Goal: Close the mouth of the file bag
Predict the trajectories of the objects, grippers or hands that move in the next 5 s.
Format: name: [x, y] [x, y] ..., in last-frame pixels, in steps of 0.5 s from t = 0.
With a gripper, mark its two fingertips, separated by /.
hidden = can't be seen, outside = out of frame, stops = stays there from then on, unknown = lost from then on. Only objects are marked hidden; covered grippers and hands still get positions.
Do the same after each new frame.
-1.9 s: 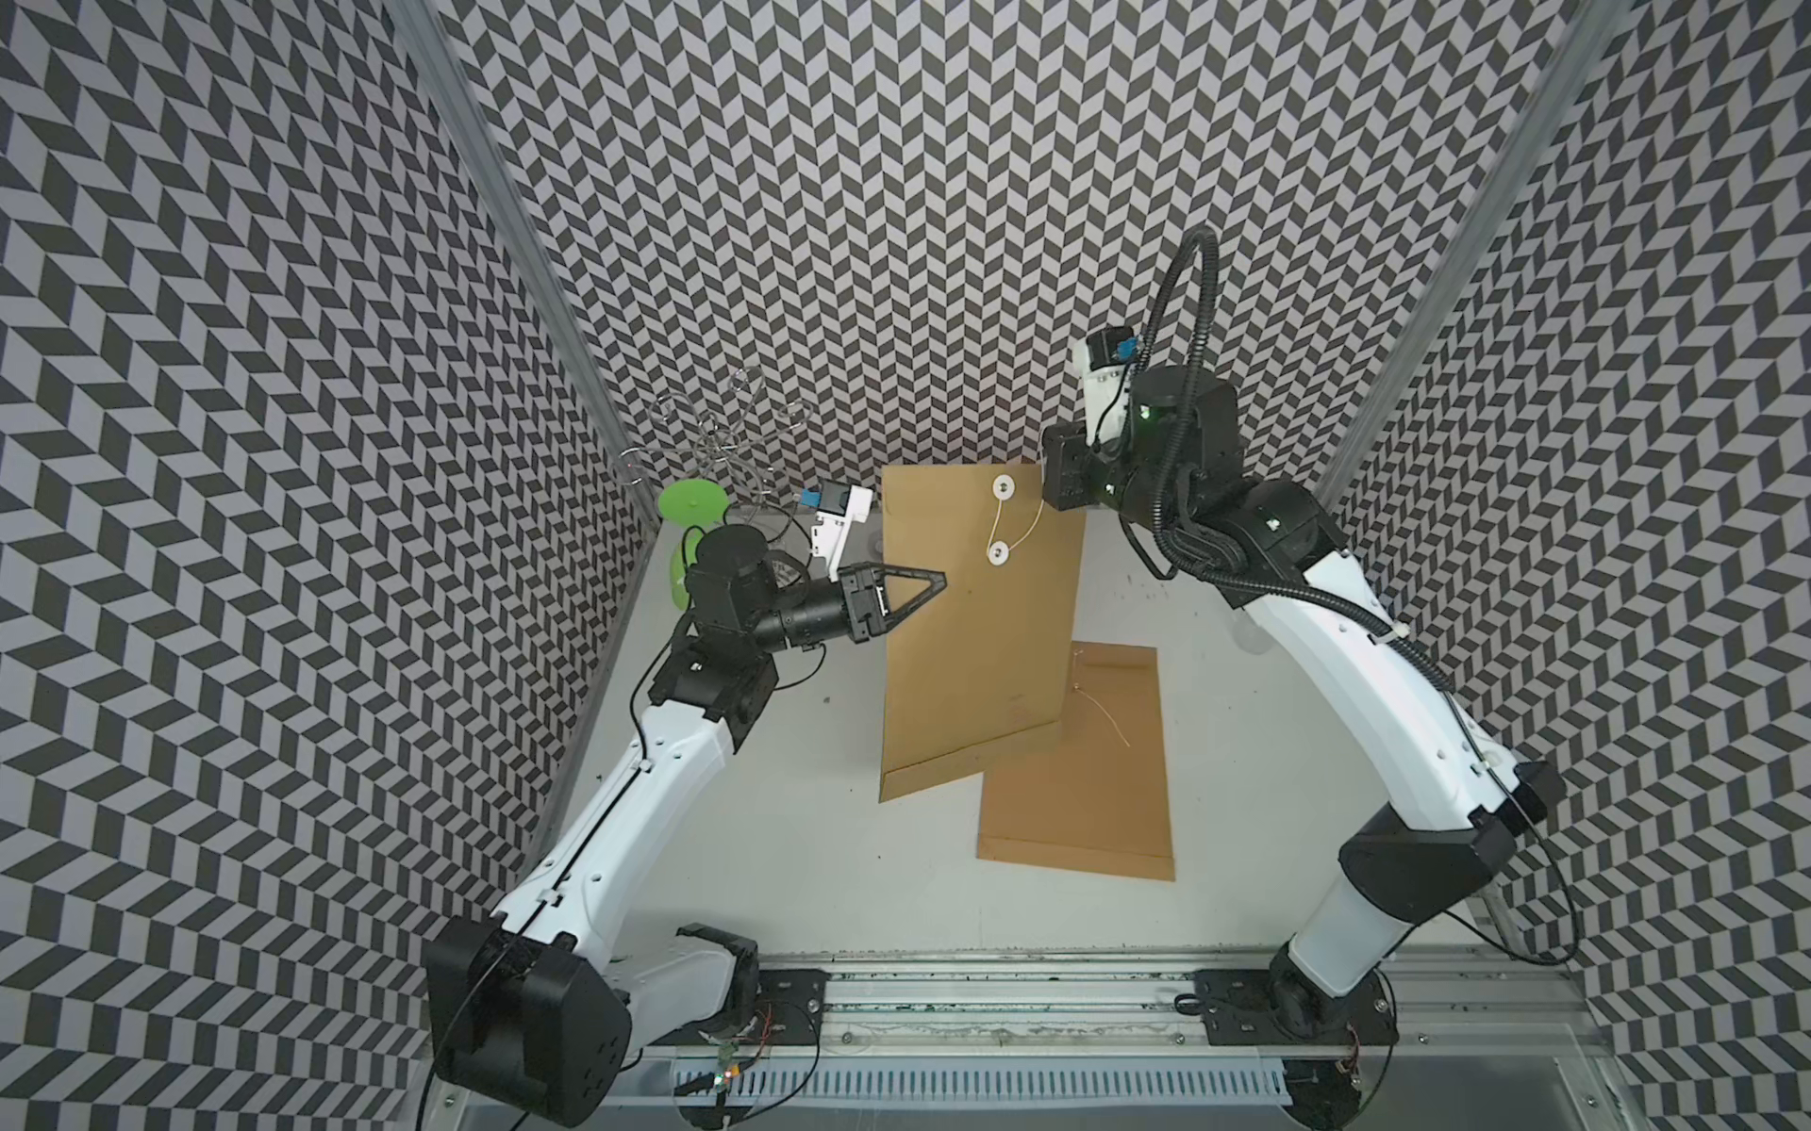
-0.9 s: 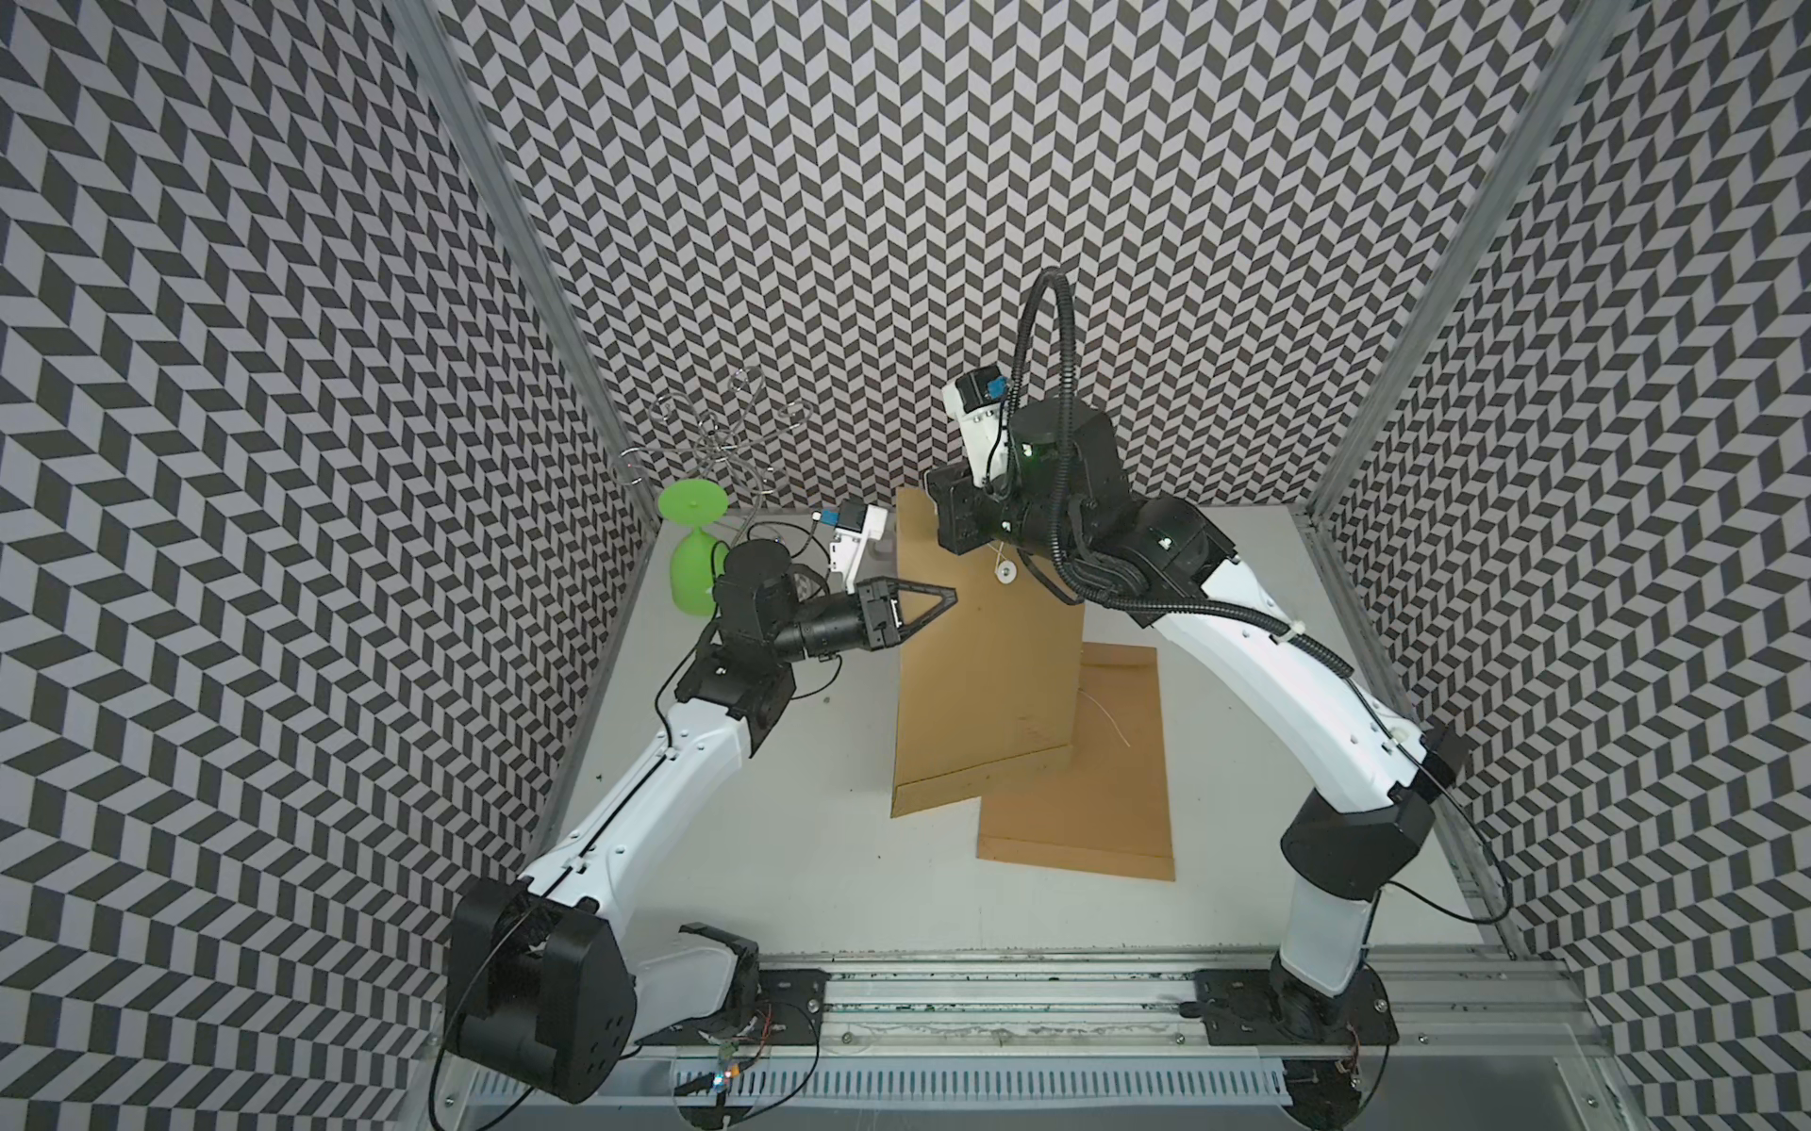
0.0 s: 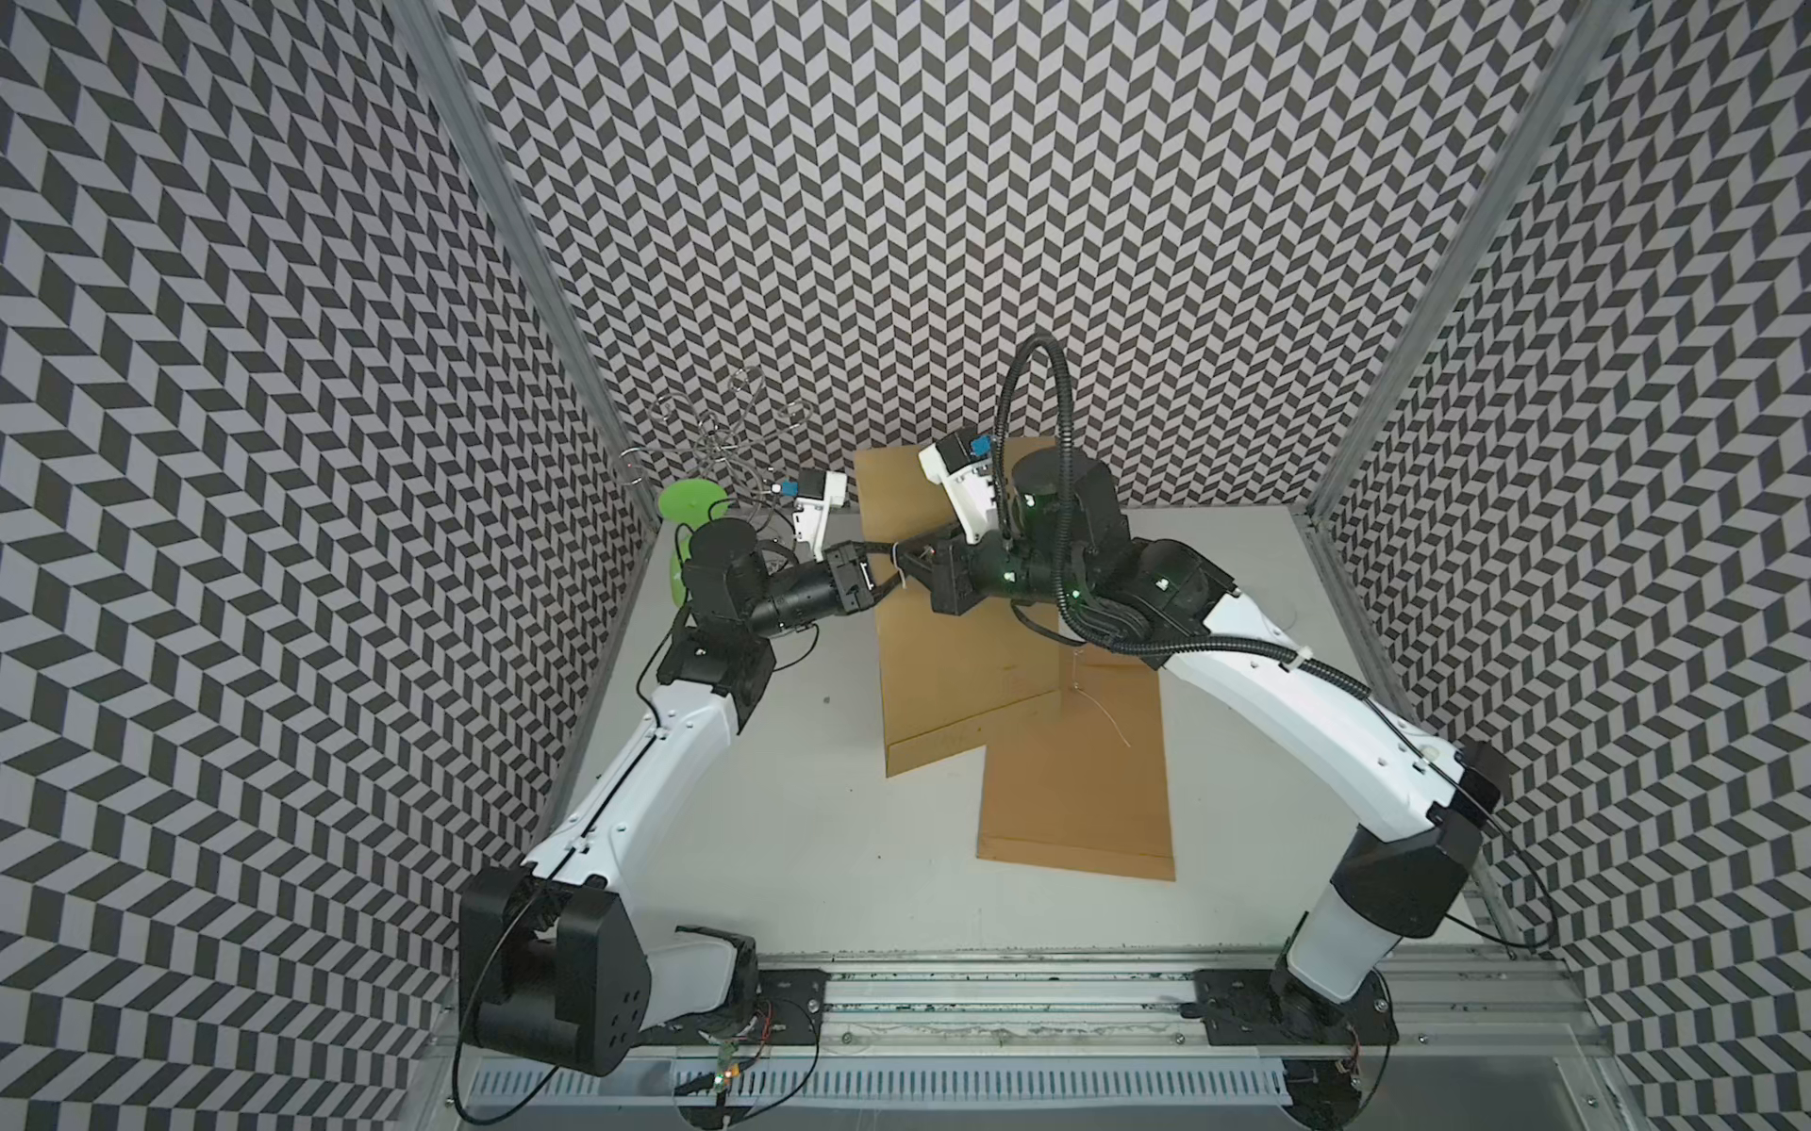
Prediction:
brown file bag with white string buttons: [965, 594] [951, 554] [948, 546] [948, 536] [948, 528] [950, 528] [958, 537] [967, 550] [971, 556] [976, 567] [986, 581]
robot's left gripper: [922, 553]/[922, 553] [906, 517]/[907, 517] [904, 508]/[904, 508] [904, 500]/[905, 500] [904, 497]/[905, 497] [909, 498]/[910, 498] [917, 508]/[918, 508] [922, 520]/[923, 520] [922, 521]/[923, 521] [927, 528]/[927, 528] [940, 542]/[940, 543]
robot's right gripper: [891, 554]/[893, 553] [923, 600]/[924, 600] [927, 613]/[928, 612] [943, 614]/[945, 614] [963, 607]/[965, 607] [1003, 568]/[1004, 568] [1056, 499]/[1058, 499] [1080, 462]/[1082, 461] [1089, 446]/[1091, 445] [1087, 428]/[1090, 428] [1064, 410]/[1067, 409]

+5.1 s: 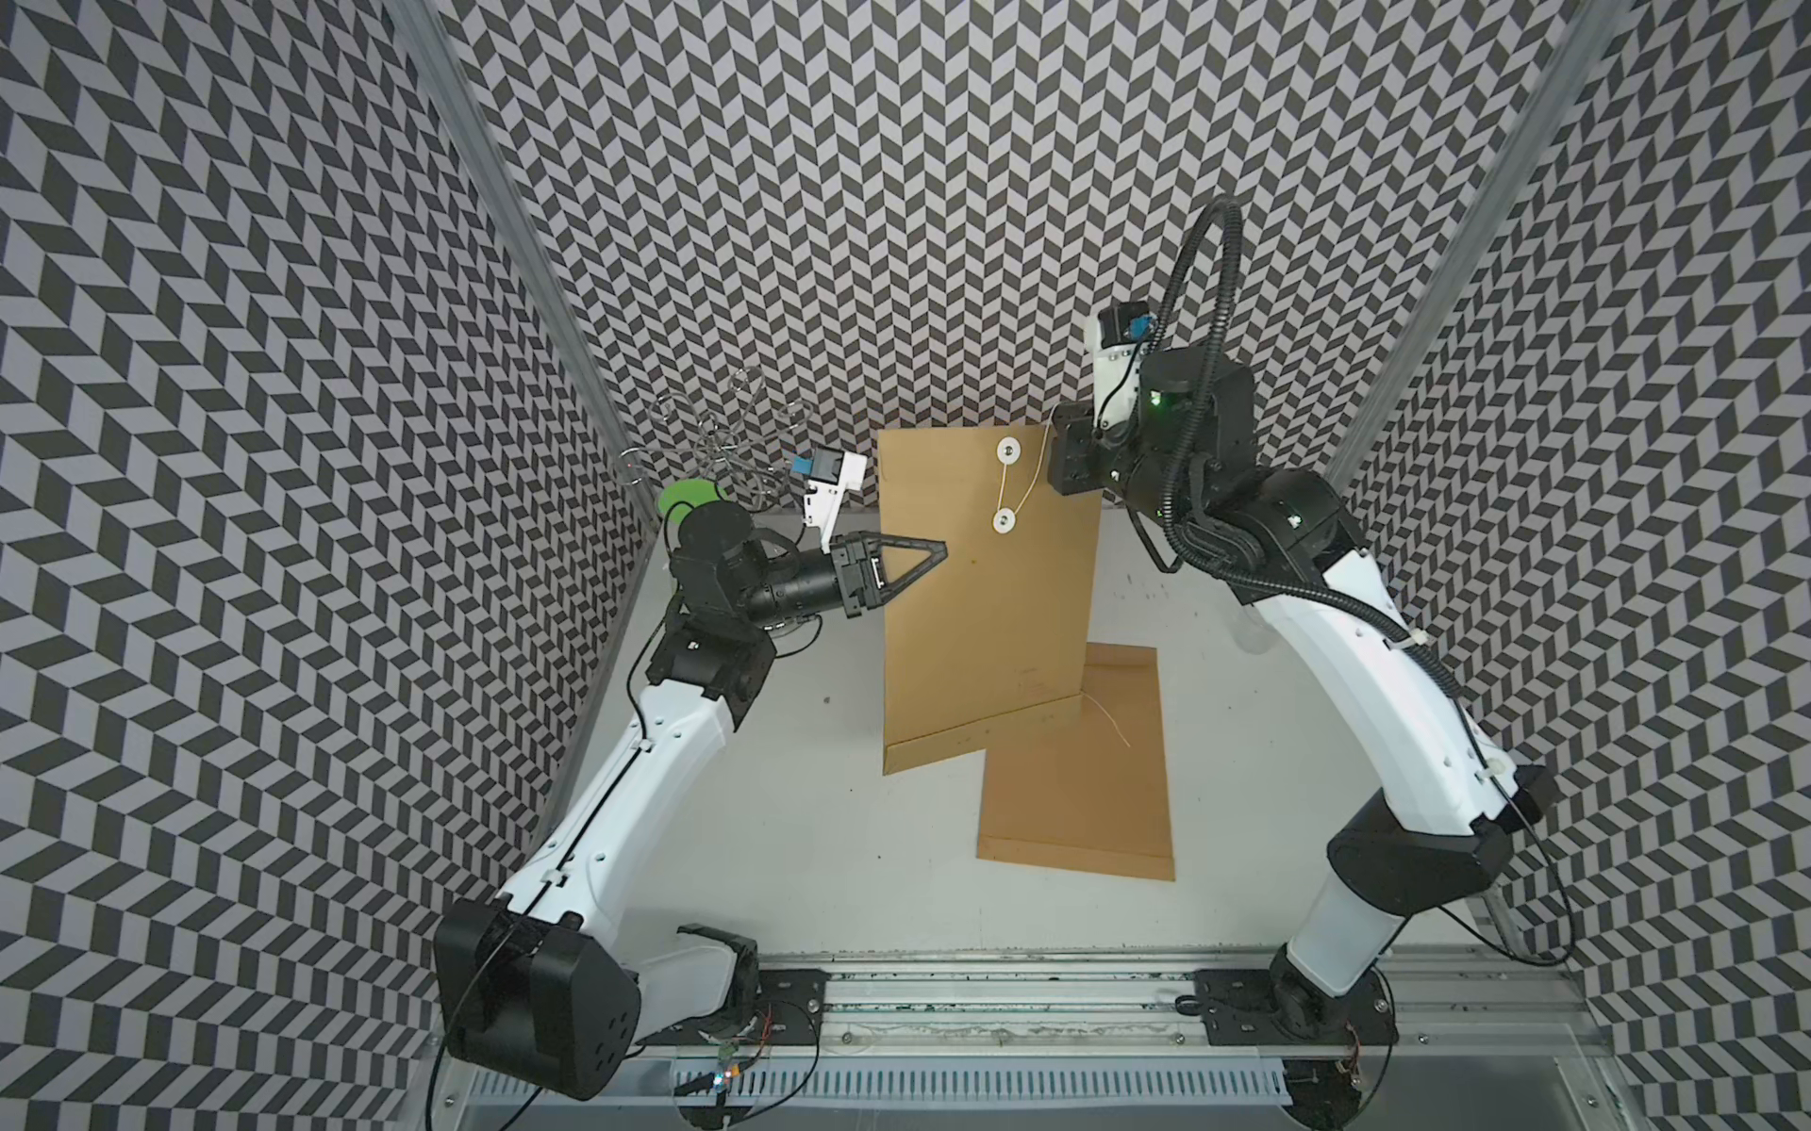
brown file bag with white string buttons: [988, 582] [990, 605] [977, 603] [961, 573] [953, 545] [950, 539] [948, 535] [960, 554] [965, 574] stops
robot's left gripper: [944, 548]/[944, 548] [954, 581]/[955, 581] [943, 571]/[944, 571] [915, 543]/[916, 543] [910, 512]/[910, 512] [910, 510]/[910, 510] [911, 507]/[911, 507] [917, 518]/[917, 518] [936, 546]/[937, 546] [918, 538]/[919, 538] [920, 538]/[921, 538]
robot's right gripper: [1055, 412]/[1057, 412] [970, 464]/[973, 463] [915, 529]/[917, 528] [935, 561]/[937, 560] [940, 600]/[943, 598] [981, 575]/[983, 574] [999, 549]/[1001, 548] [1045, 471]/[1047, 471] [1029, 448]/[1031, 448] [1010, 485]/[1012, 485] [1036, 455]/[1038, 454]

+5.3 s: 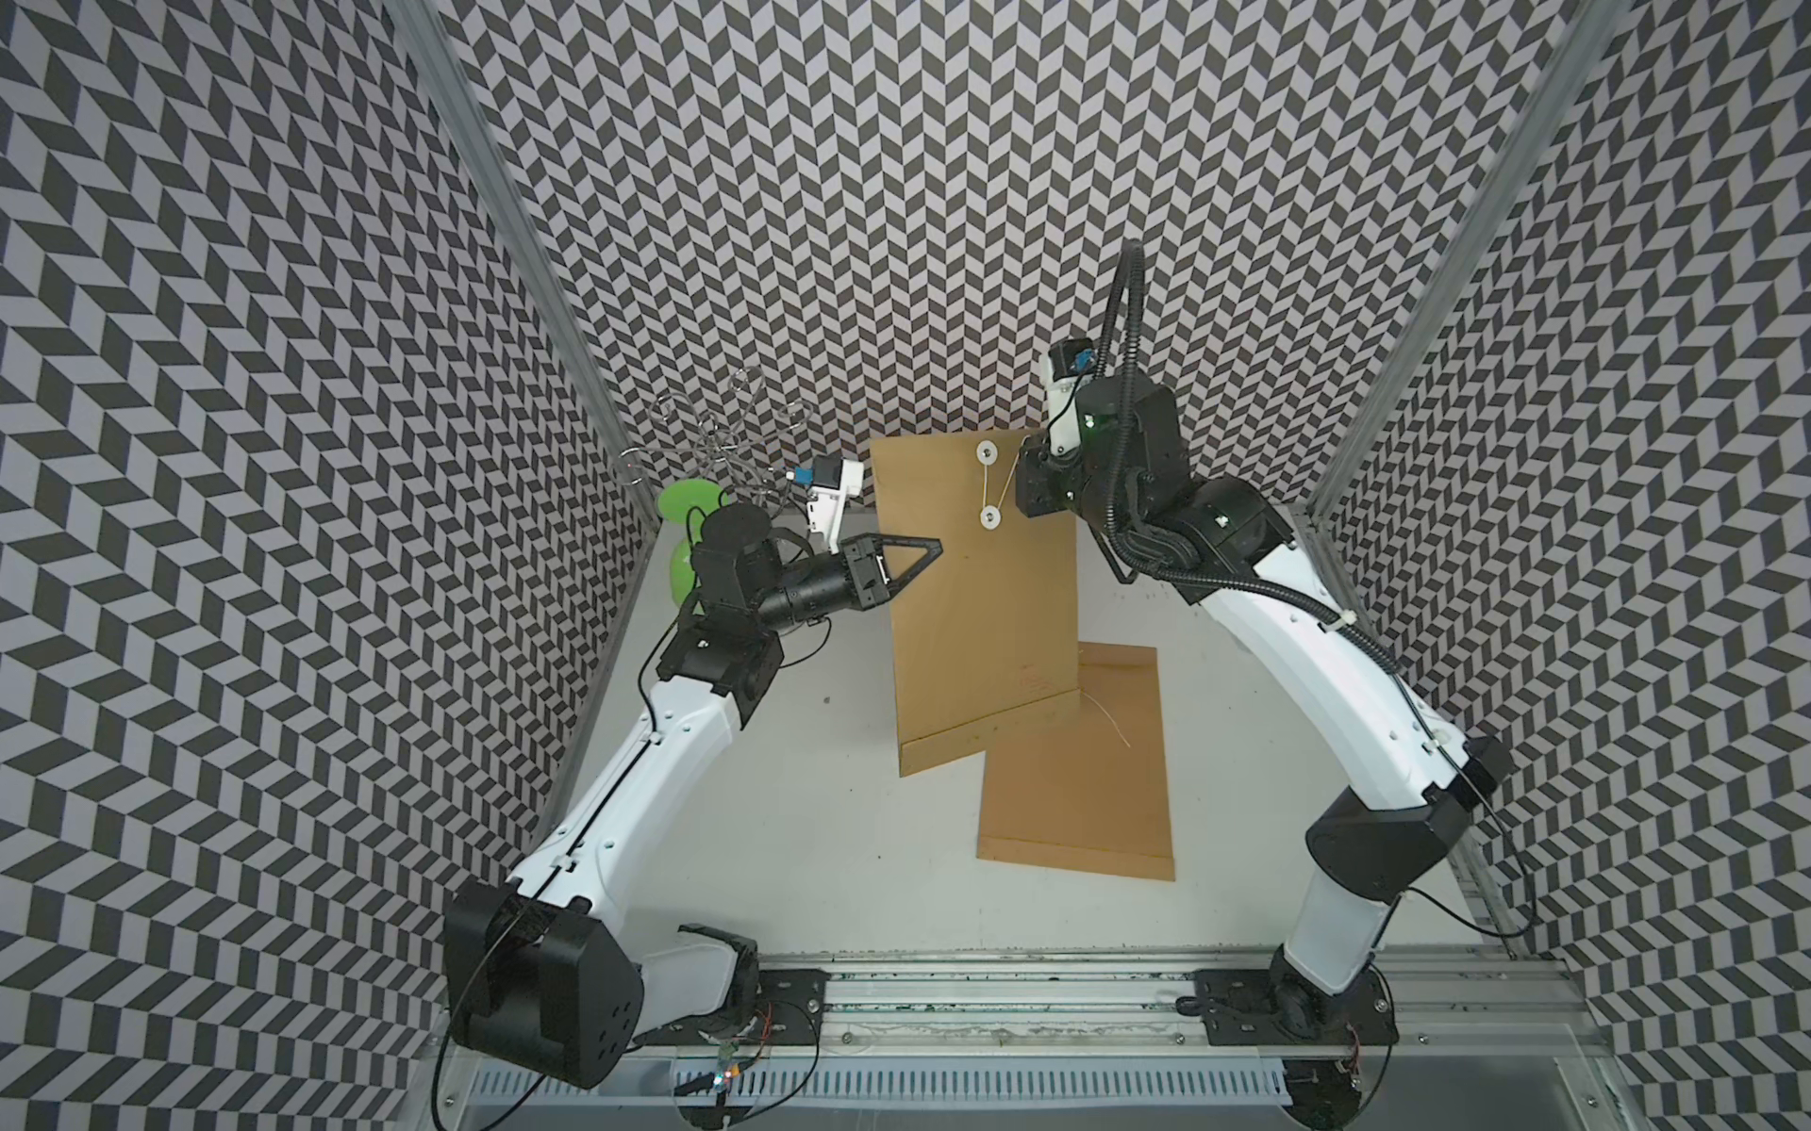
brown file bag with white string buttons: [979, 588] [978, 587] [974, 580] [965, 557] [965, 545] [971, 557] [971, 576] [976, 588] [975, 589] [955, 558] [949, 546]
robot's left gripper: [937, 546]/[938, 546] [944, 552]/[944, 552] [942, 545]/[943, 545] [923, 506]/[924, 506] [919, 497]/[920, 497] [930, 520]/[931, 520] [943, 544]/[944, 543] [946, 549]/[947, 549] [932, 541]/[932, 541] [929, 519]/[930, 519] [925, 510]/[926, 510]
robot's right gripper: [1030, 442]/[1032, 441] [985, 461]/[988, 461] [940, 491]/[942, 490] [947, 543]/[949, 542] [981, 541]/[983, 541] [1037, 482]/[1039, 482] [1011, 475]/[1013, 474] [966, 500]/[969, 499] [954, 536]/[956, 535] [975, 529]/[977, 529] [968, 523]/[971, 522]

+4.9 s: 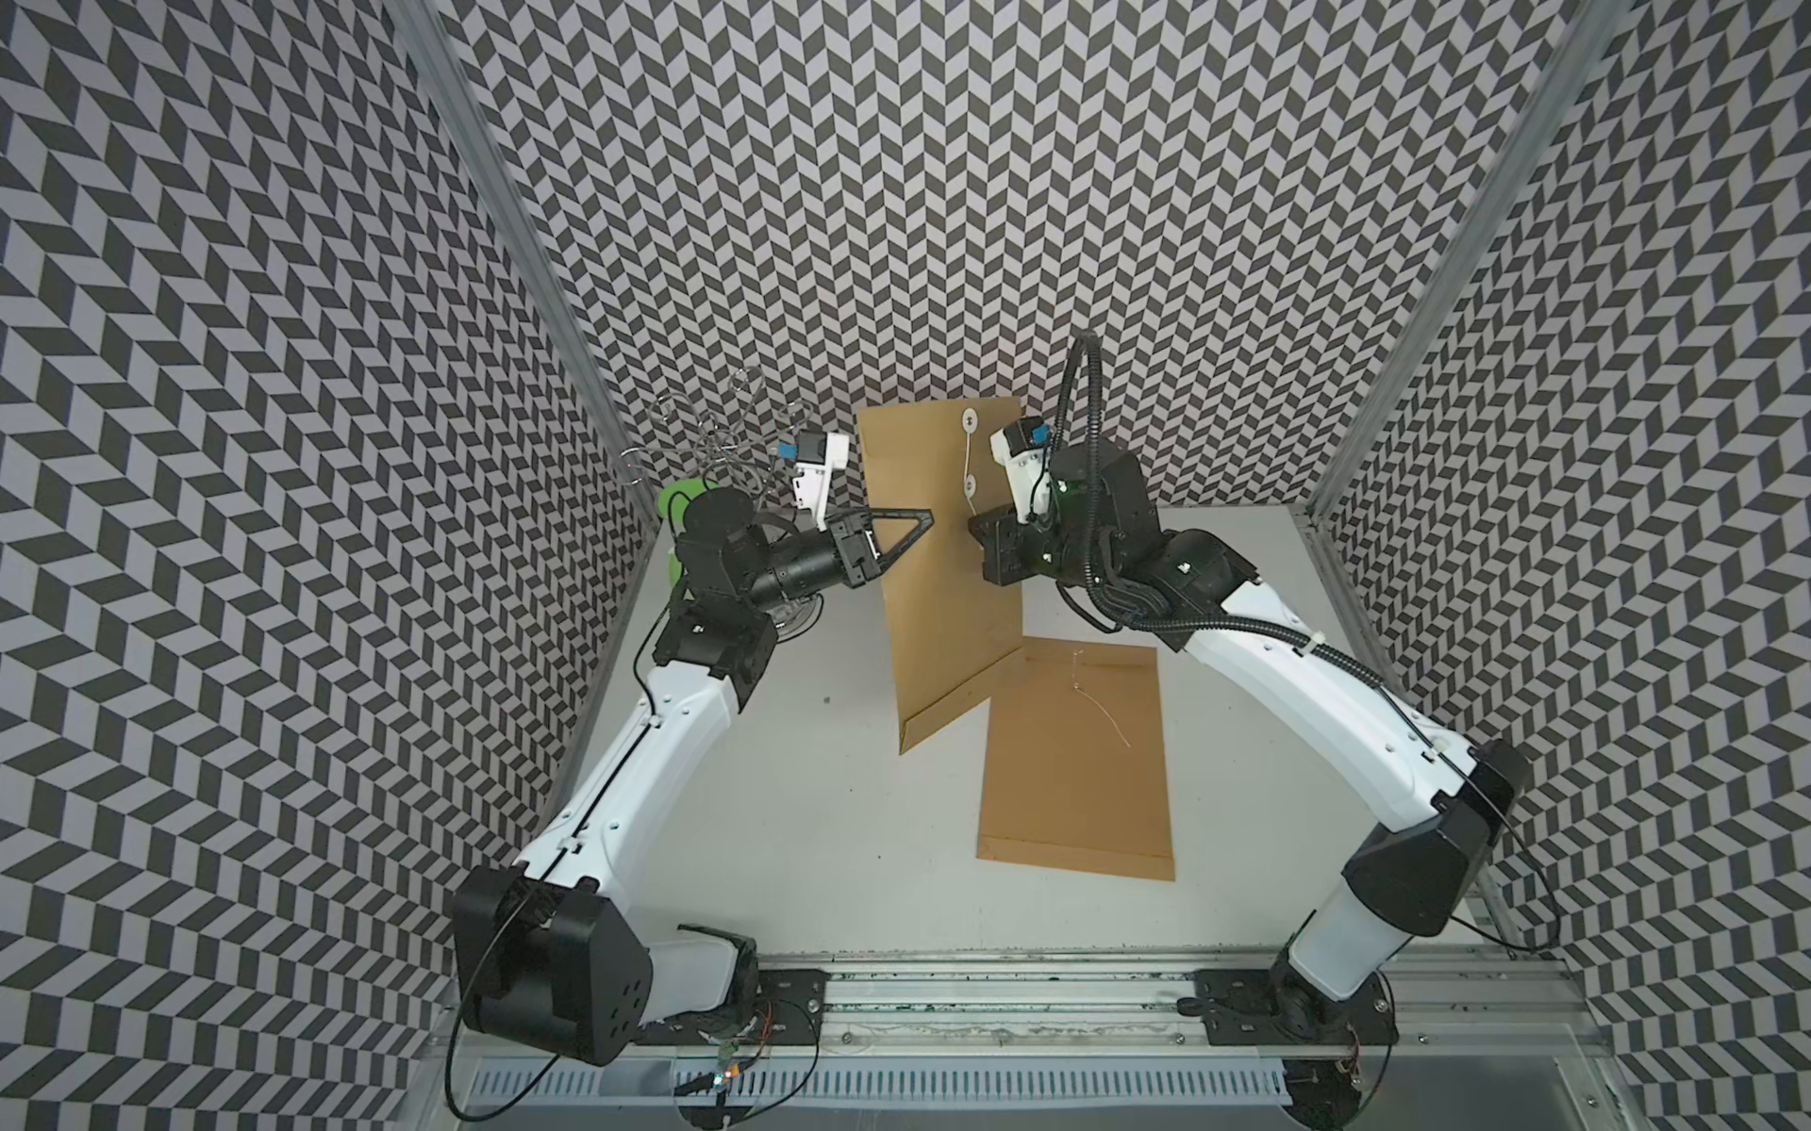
brown file bag with white string buttons: [951, 554] [944, 524] [939, 597] [912, 709] [883, 708] [862, 712] [846, 706] [884, 699] [900, 696] stops
robot's left gripper: [927, 514]/[928, 514] [915, 490]/[916, 491] [906, 567]/[907, 567] [861, 667]/[864, 666] [822, 654]/[824, 655] [811, 653]/[815, 654] [774, 641]/[787, 643] [758, 622]/[806, 631] [760, 578]/[815, 579] [699, 664]/[765, 645] [704, 629]/[778, 618]
robot's right gripper: [969, 526]/[971, 525] [969, 558]/[992, 553] [1078, 595]/[1110, 595] [1079, 579]/[1109, 582] [1066, 589]/[1094, 592] [1025, 622]/[1051, 624] [1004, 632]/[1031, 634] [1010, 633]/[1038, 634] [1118, 574]/[1194, 579] [1210, 643]/[1283, 666] [1220, 637]/[1295, 656]

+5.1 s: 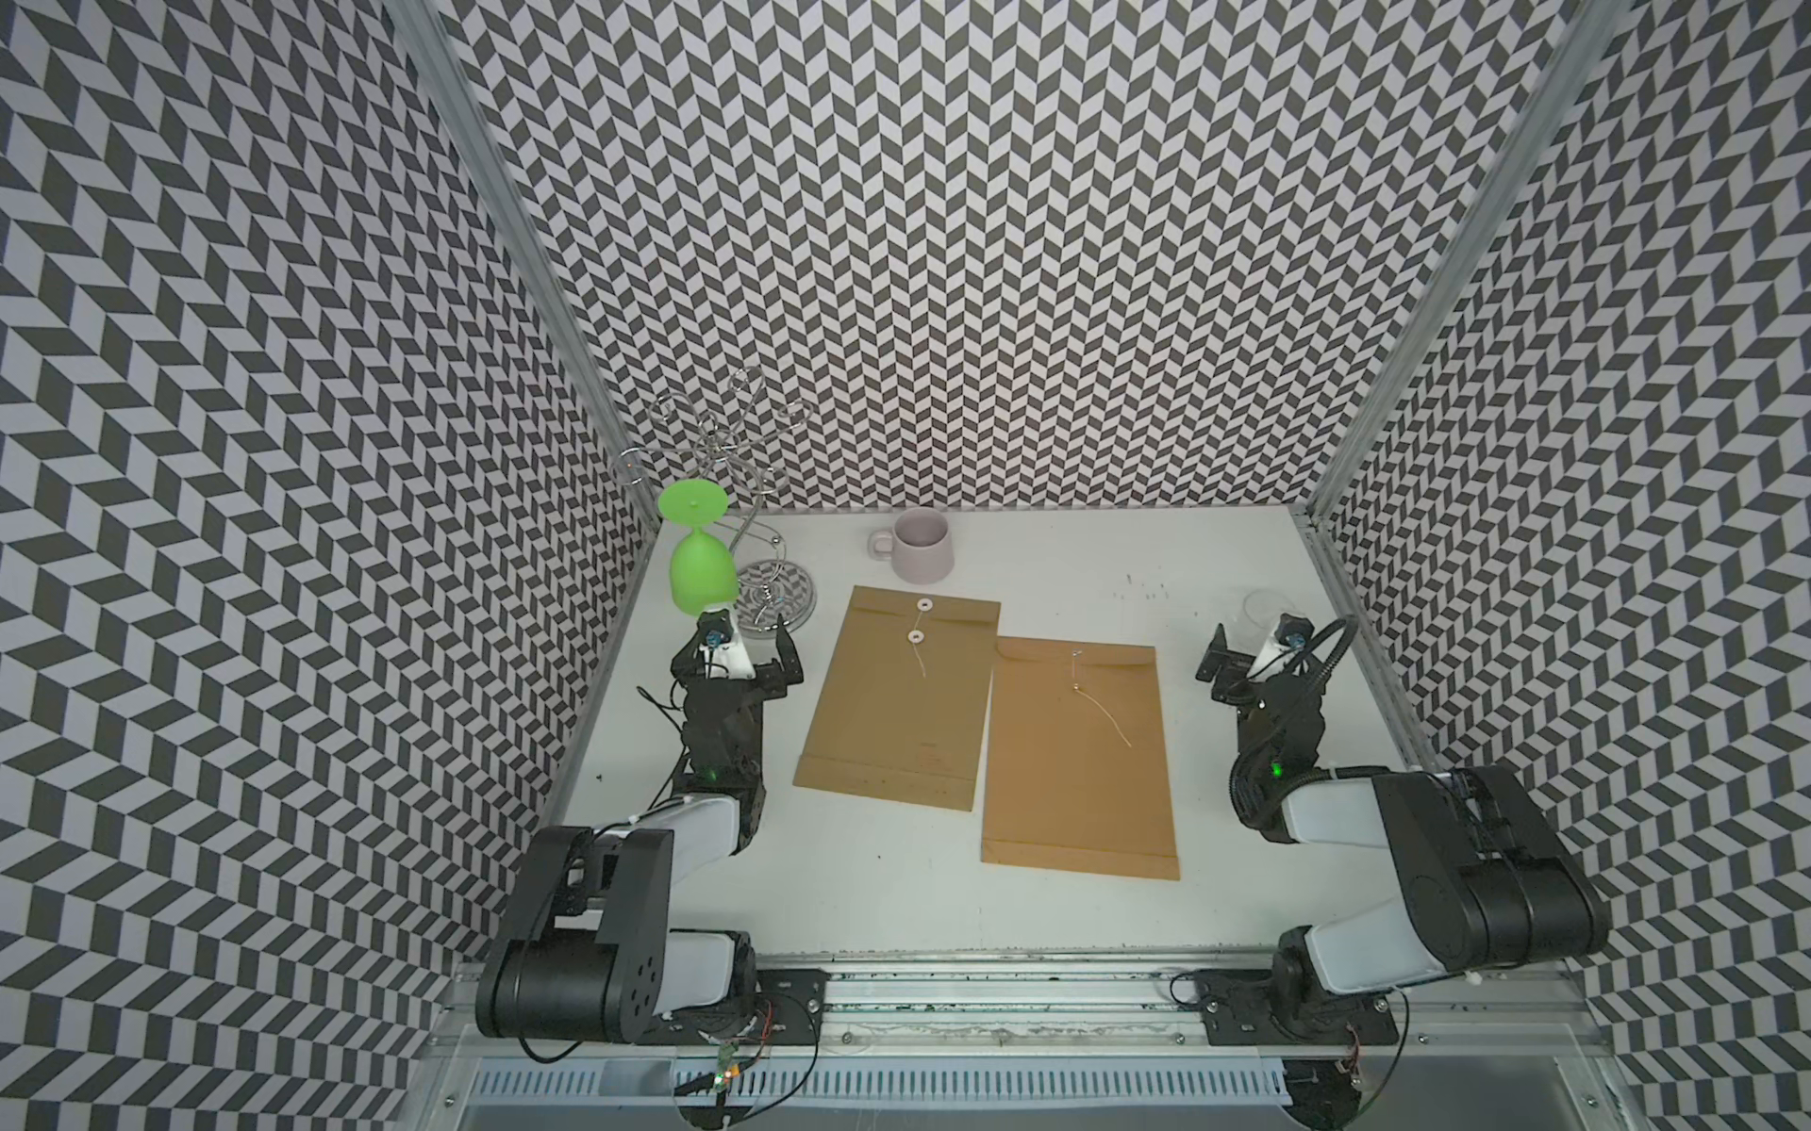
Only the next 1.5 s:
robot's left gripper: [703, 630]/[777, 619] [713, 674]/[784, 665] [719, 657]/[791, 647] unknown

